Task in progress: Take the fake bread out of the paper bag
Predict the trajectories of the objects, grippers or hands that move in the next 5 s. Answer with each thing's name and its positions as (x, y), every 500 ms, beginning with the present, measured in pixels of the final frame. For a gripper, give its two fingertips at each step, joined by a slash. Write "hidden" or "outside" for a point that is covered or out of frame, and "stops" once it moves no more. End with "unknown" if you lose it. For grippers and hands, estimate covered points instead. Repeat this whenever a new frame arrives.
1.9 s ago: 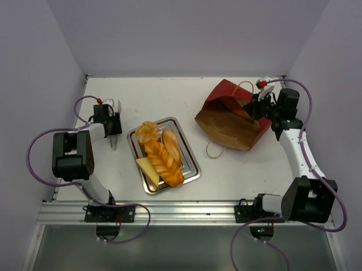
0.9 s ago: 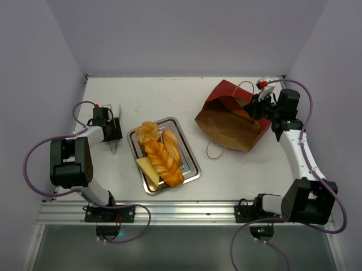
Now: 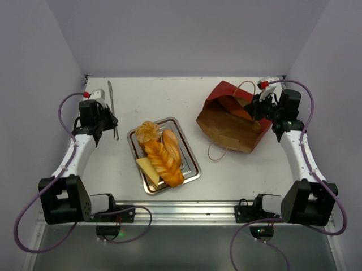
red paper bag: (234, 117) (237, 117) (240, 117) (239, 119) (239, 121) (238, 122) (237, 123) stops
metal tongs: (113, 111) (136, 105) (157, 121) (179, 143) (202, 161) (228, 154) (232, 146) (236, 143) (240, 141) (243, 140) (244, 139)
robot's left gripper: (115, 121)/(116, 121) (132, 115)/(136, 114) (149, 129)/(152, 129) (163, 156)/(165, 157) (192, 168)/(195, 168) (223, 155)/(227, 157) (222, 148)/(226, 152) (227, 146)/(231, 152) (230, 144)/(234, 149) (231, 142)/(235, 148) (232, 141)/(235, 146)
robot's right gripper: (245, 107)/(245, 107) (248, 107)/(248, 106) (251, 107)/(252, 106) (249, 112)/(249, 112) (249, 119)/(249, 118) (248, 118)/(248, 117) (247, 117)/(247, 116) stops

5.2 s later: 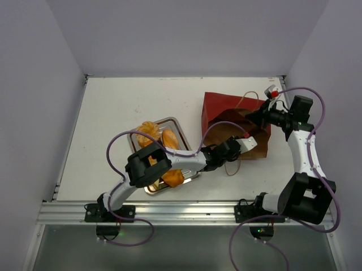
red paper bag: (236, 125) (236, 125) (240, 121) (241, 120) stops
metal tongs: (244, 139) (238, 142) (225, 146) (210, 151) (190, 152) (169, 147) (158, 140) (147, 141) (139, 150) stops
speckled bread slice: hidden hidden (249, 125) (236, 129) (215, 128) (184, 124) (167, 115) (156, 116) (149, 127) stops
long flat orange bread: hidden (238, 115) (240, 112) (242, 111) (245, 110) stops
robot's left gripper: (232, 144)/(233, 146) (225, 145)/(227, 147) (217, 151)/(219, 154) (201, 162)/(203, 166) (175, 159)/(177, 162) (159, 154)/(162, 157) (150, 142)/(153, 145) (146, 146)/(149, 148) (139, 155)/(142, 157) (137, 159)/(141, 161) (137, 159)/(143, 163)
robot's right gripper: (245, 116)/(246, 115) (247, 114)/(247, 114) (250, 112)/(250, 112) (253, 111)/(253, 111) stops

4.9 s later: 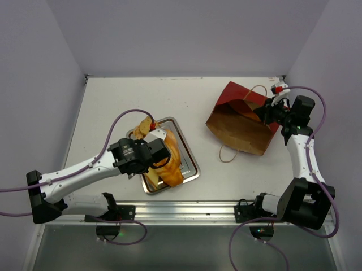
metal tongs: (139, 151) (140, 152) (144, 151) (145, 149) (145, 148) (164, 148) (192, 143) (222, 138) (232, 130) (232, 126) (232, 123)
robot's left gripper: (137, 159)/(142, 162) (137, 160)/(144, 163) (142, 159)/(149, 163) (144, 157)/(151, 161) (145, 156)/(153, 160) (154, 152)/(161, 155) (206, 162)/(211, 163) (223, 147)/(227, 144) (229, 138)/(233, 134) (229, 137)/(232, 133) (229, 134)/(232, 129)
robot's right gripper: (254, 110)/(255, 110) (254, 110)/(255, 110) (254, 110)/(255, 110) (254, 110)/(255, 110) (254, 110)/(255, 110) (254, 110)/(255, 110) (254, 110)/(255, 110) (253, 110)/(254, 110) (247, 111)/(247, 111) stops

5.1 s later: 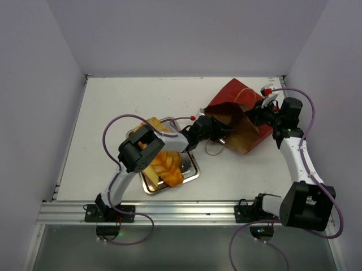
metal tongs: (232, 122) (234, 118) (236, 117) (231, 119) (224, 128) (217, 133) (212, 136) (207, 145) (204, 150) (188, 159) (175, 165)
long flat orange bread: hidden hidden hidden hidden (241, 117) (239, 120) (237, 121) (236, 128) (237, 133) (224, 139) (204, 150)
robot's left gripper: (229, 133)/(232, 128) (231, 129)/(233, 124) (233, 129)/(235, 125) (230, 129)/(232, 126) (220, 136)/(222, 134) (214, 139)/(216, 137) (210, 143)/(211, 141) (204, 151)/(206, 149) (199, 158)/(200, 156) (182, 167)/(184, 166) (169, 173)/(171, 172)

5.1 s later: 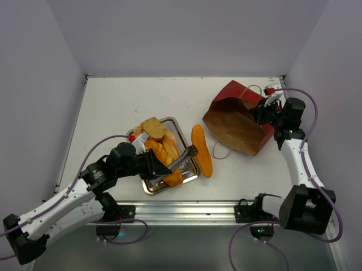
metal tongs: (174, 165) (166, 168) (165, 167) (164, 166) (163, 165) (162, 165) (162, 165) (162, 165) (164, 159) (153, 137) (133, 134)
long flat orange bread: (202, 151) (192, 155) (190, 156) (189, 156) (188, 156) stops
robot's left gripper: (168, 173)/(171, 171) (162, 174)/(165, 173) (161, 171)/(164, 170) (161, 173)/(165, 171) (160, 171)/(164, 170) (159, 172)/(163, 171) (159, 172)/(164, 170) (158, 172)/(164, 170) (159, 167)/(165, 165) (144, 132)/(148, 132) (110, 137)/(114, 137)

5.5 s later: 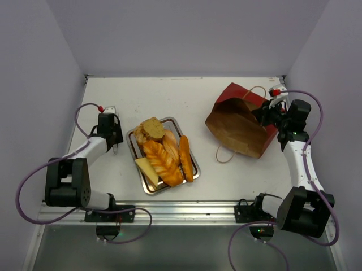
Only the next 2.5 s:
red paper bag: (242, 120) (241, 110) (240, 96) (234, 107) stops
robot's left gripper: (111, 139)/(119, 138) (102, 134)/(121, 130) (93, 124)/(114, 120) (94, 125)/(115, 121) (97, 124)/(118, 121) (101, 123)/(122, 121)
robot's right gripper: (252, 111)/(253, 111) (254, 107)/(254, 107) (270, 75)/(271, 75) (252, 98)/(257, 106) (260, 88)/(277, 98) (277, 107)/(301, 114)

